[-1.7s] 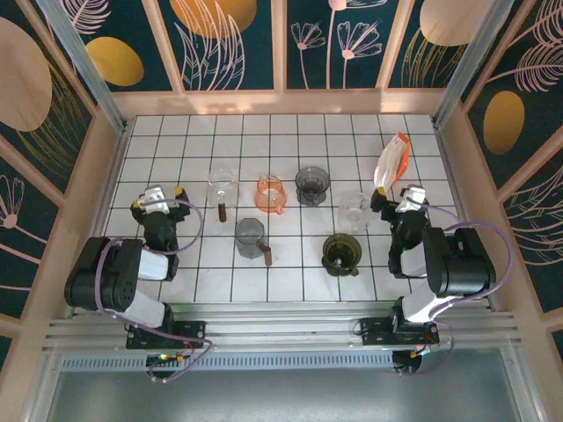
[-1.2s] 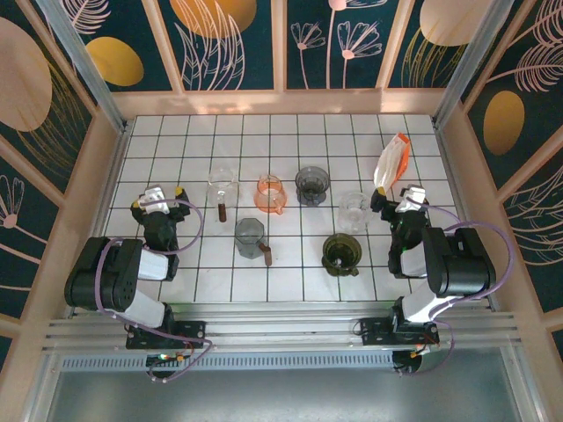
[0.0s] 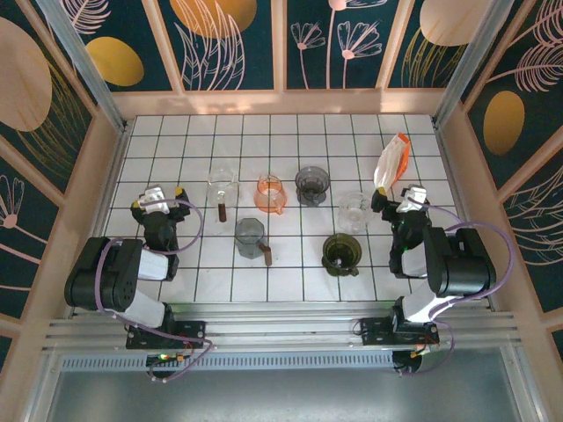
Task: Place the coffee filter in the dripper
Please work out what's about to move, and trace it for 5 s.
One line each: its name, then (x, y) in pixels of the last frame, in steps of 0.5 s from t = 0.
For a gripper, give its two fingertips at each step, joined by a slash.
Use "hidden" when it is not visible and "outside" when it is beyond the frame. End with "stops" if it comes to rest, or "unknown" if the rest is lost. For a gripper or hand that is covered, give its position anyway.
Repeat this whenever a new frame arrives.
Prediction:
grey glass carafe with wooden handle: (252, 240) (252, 240) (252, 240) (252, 240) (252, 240) (252, 240) (267, 246) (275, 250) stops
robot's left gripper: (144, 197)/(175, 189) (144, 188)/(176, 180) (126, 178)/(150, 156) (147, 175)/(164, 152) (206, 203)/(225, 191) (232, 220)/(254, 214) (257, 227)/(274, 224) (245, 214)/(268, 209) (233, 217)/(258, 211) stops
robot's right gripper: (384, 188)/(413, 194) (388, 186)/(417, 193) (423, 161)/(444, 183) (383, 165)/(405, 182) (317, 186)/(343, 188) (309, 191)/(337, 191) (312, 190)/(340, 190) (314, 193)/(335, 193) (308, 204)/(326, 204) (309, 201)/(323, 202) (314, 198)/(318, 198)

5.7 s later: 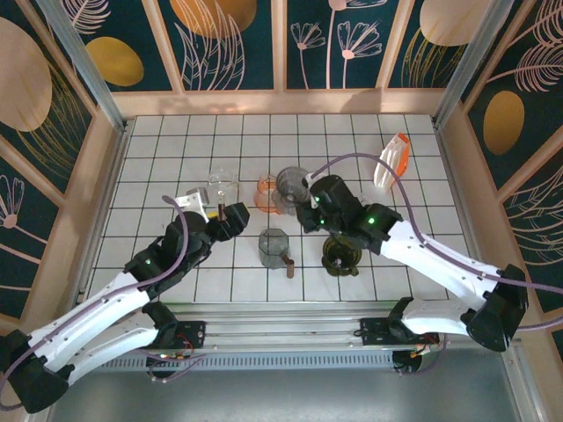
smoky grey dripper: (293, 190) (281, 215) (272, 231) stops
robot's left gripper: (218, 213)/(243, 205) (208, 213)/(234, 204) (208, 214)/(235, 205) (208, 215)/(235, 206) (208, 216)/(235, 207) (209, 216)/(235, 207) (208, 216)/(234, 206) (204, 217)/(230, 206) (206, 218)/(232, 208) (210, 218)/(236, 208) (212, 219)/(238, 209)
robot's right gripper: (301, 209)/(304, 208) (287, 250)/(290, 248) (284, 249)/(287, 246) (283, 251)/(287, 249) (281, 254)/(285, 251) (280, 257)/(292, 249) (274, 254)/(296, 242) (332, 179)/(357, 183) (405, 169)/(420, 181) (402, 161)/(418, 172) (398, 161)/(413, 169)

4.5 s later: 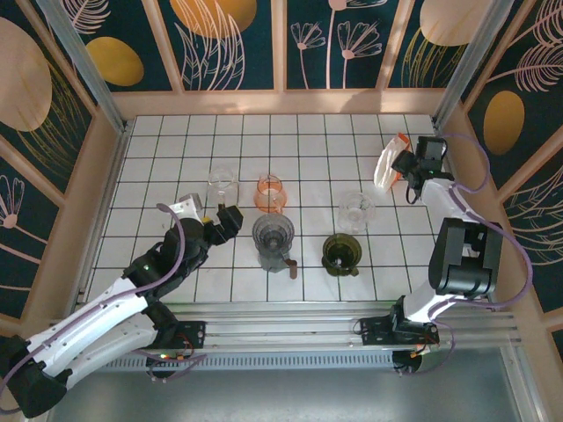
orange and white filter pack: (392, 163) (392, 163) (392, 163) (395, 163) (392, 162) (361, 141) (349, 142) (343, 148) (337, 154) stops
robot's right gripper: (402, 161)/(418, 172) (398, 161)/(413, 169) (399, 161)/(411, 168) (402, 164)/(406, 166) (403, 165)/(403, 166) (372, 144)/(372, 144) (352, 146)/(353, 146) (347, 149)/(347, 149) (345, 152)/(351, 151) (348, 149)/(357, 149) (333, 145)/(339, 146)

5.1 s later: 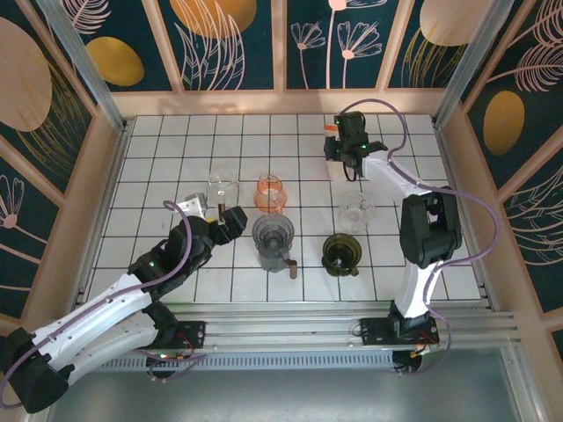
white paper coffee filter: hidden hidden hidden hidden hidden hidden (337, 156) (337, 155) (340, 154) (340, 160) (299, 195)
robot's right gripper: (331, 146)/(336, 147) (332, 145)/(337, 146) (332, 142)/(336, 143) (332, 142)/(336, 142) (334, 143)/(338, 144) (337, 143)/(338, 143) (339, 134)/(339, 134) (341, 132)/(342, 132) (345, 127)/(345, 127) (342, 135)/(342, 135) (304, 189)/(304, 189)

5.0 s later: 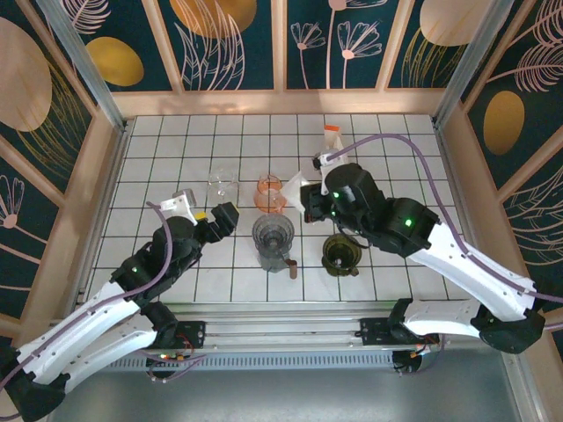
white paper coffee filter: (299, 195) (289, 224) (283, 227) (278, 229) (274, 230) stops
robot's left gripper: (206, 213)/(232, 204) (203, 210)/(230, 202) (203, 210)/(230, 202) (204, 210)/(231, 203) (206, 211)/(234, 204) (206, 212)/(233, 203) (234, 222)/(259, 220) (244, 229)/(263, 229) (244, 232)/(260, 232) (245, 236)/(256, 236) (245, 237)/(260, 236)
robot's right gripper: (304, 189)/(305, 189) (285, 213)/(285, 213) (268, 214)/(269, 214) (262, 219)/(262, 218) (263, 227)/(264, 226) (259, 216)/(276, 209) (288, 215)/(310, 210) (291, 219)/(306, 215) (288, 222)/(303, 218) (291, 225)/(302, 222) (287, 227)/(306, 223)

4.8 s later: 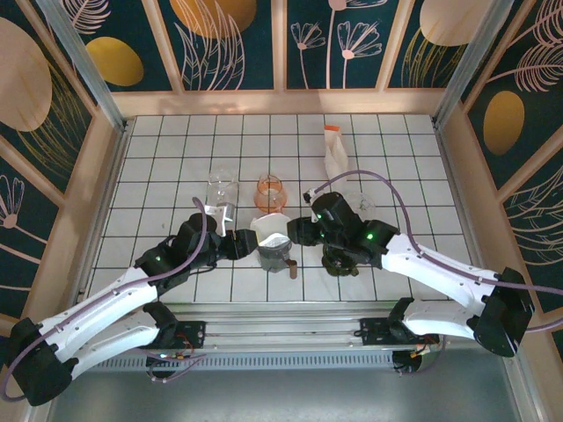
robot's right gripper: (290, 227)/(303, 224) (283, 231)/(302, 226) (281, 238)/(300, 232) (279, 232)/(300, 226) (272, 225)/(294, 218) (271, 227)/(293, 220) (269, 227)/(291, 220) (271, 233)/(293, 226) (271, 233)/(293, 226) (273, 217)/(295, 211) (283, 220)/(304, 214)

